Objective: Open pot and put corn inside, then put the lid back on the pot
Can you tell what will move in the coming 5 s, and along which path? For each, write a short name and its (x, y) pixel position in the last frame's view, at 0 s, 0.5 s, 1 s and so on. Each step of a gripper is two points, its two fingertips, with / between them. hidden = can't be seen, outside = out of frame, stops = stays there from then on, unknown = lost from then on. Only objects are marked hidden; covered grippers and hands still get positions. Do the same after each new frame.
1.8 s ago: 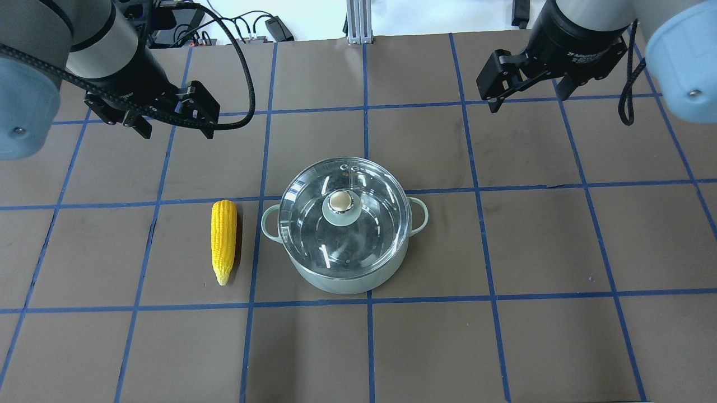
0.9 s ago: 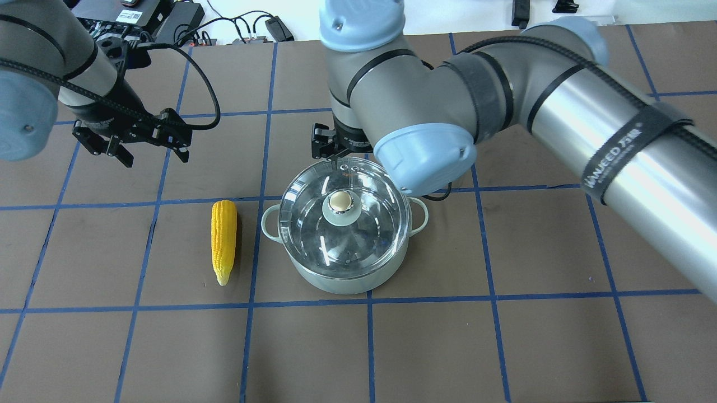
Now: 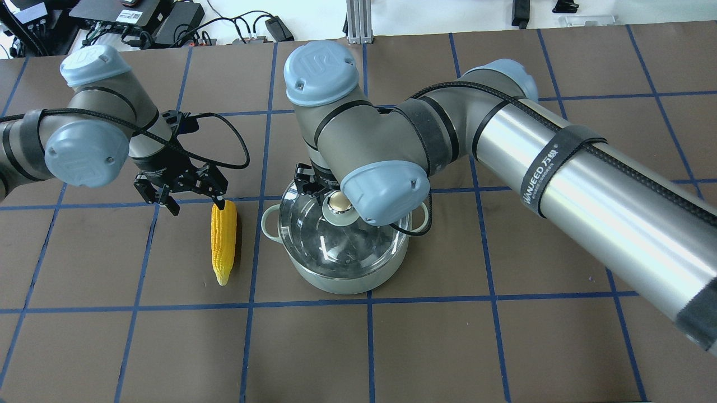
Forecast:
glass pot lid: (344, 217) (343, 216) (348, 201) (403, 155) (507, 121) (565, 114) (576, 114) stops
yellow corn cob: (224, 241) (224, 241) (224, 241) (223, 242) (207, 238) (187, 201) (219, 181) (281, 192) (321, 212) (333, 225) (337, 225)
robot's left gripper: (179, 212)/(221, 206) (194, 221)/(233, 215) (203, 224)/(240, 218) (207, 226)/(238, 221) (204, 229)/(223, 225) (168, 177)/(187, 173) (210, 150)/(228, 144) (278, 167)/(296, 164) (316, 190)/(333, 189) (326, 202)/(342, 201) (324, 206)/(350, 204)
robot's right gripper: (320, 203)/(367, 207) (322, 207)/(349, 210) (322, 196)/(348, 199) (376, 144)/(405, 147) (489, 106)/(520, 107) (557, 100)/(589, 98) stops

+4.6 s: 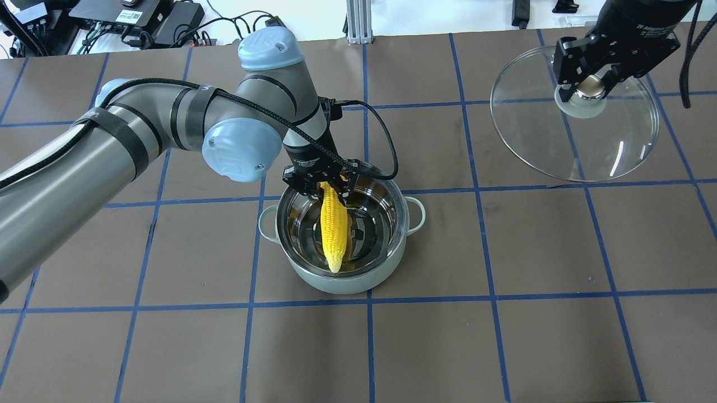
glass pot lid: (575, 114) (572, 113) (565, 111) (526, 113) (450, 139) (389, 176) (347, 205) (342, 215) stops
robot's left gripper: (326, 203)/(342, 202) (321, 205)/(353, 203) (301, 186)/(346, 183) (254, 134)/(303, 131) (216, 114)/(266, 115) (196, 102)/(248, 106) (192, 100)/(243, 105) (166, 102)/(218, 102) (163, 132)/(216, 130) (163, 140)/(215, 136) (146, 133)/(200, 132)
robot's right gripper: (561, 101)/(593, 99) (560, 101)/(592, 99) (557, 98)/(589, 97) (521, 97)/(553, 98) (428, 118)/(457, 122) (345, 158)/(372, 162) (329, 192)/(355, 197) (324, 205)/(350, 210) (326, 209)/(352, 213) (325, 207)/(352, 212) (313, 199)/(362, 208)

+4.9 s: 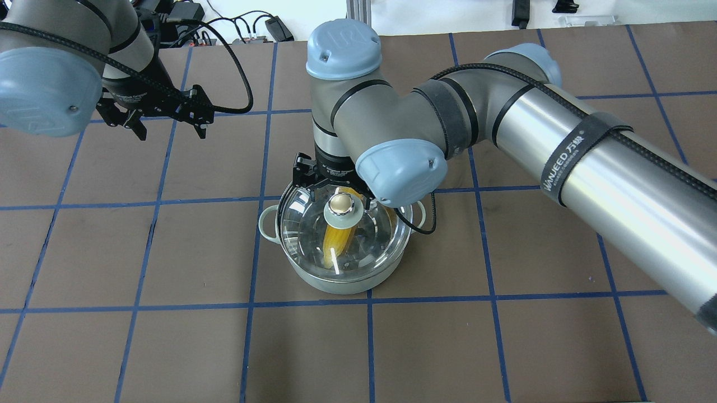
robot's left gripper: (147, 136)/(201, 134) (157, 127)/(211, 122) (167, 128)/(220, 120) stops
robot's right gripper: (313, 200)/(361, 208) (314, 202)/(359, 210) (322, 206)/(348, 210) (322, 206)/(348, 211) (318, 204)/(351, 210) (321, 205)/(347, 210) (314, 206)/(342, 212) (318, 195)/(355, 202) (397, 131)/(439, 134) (471, 114)/(517, 111) (482, 111)/(543, 104)

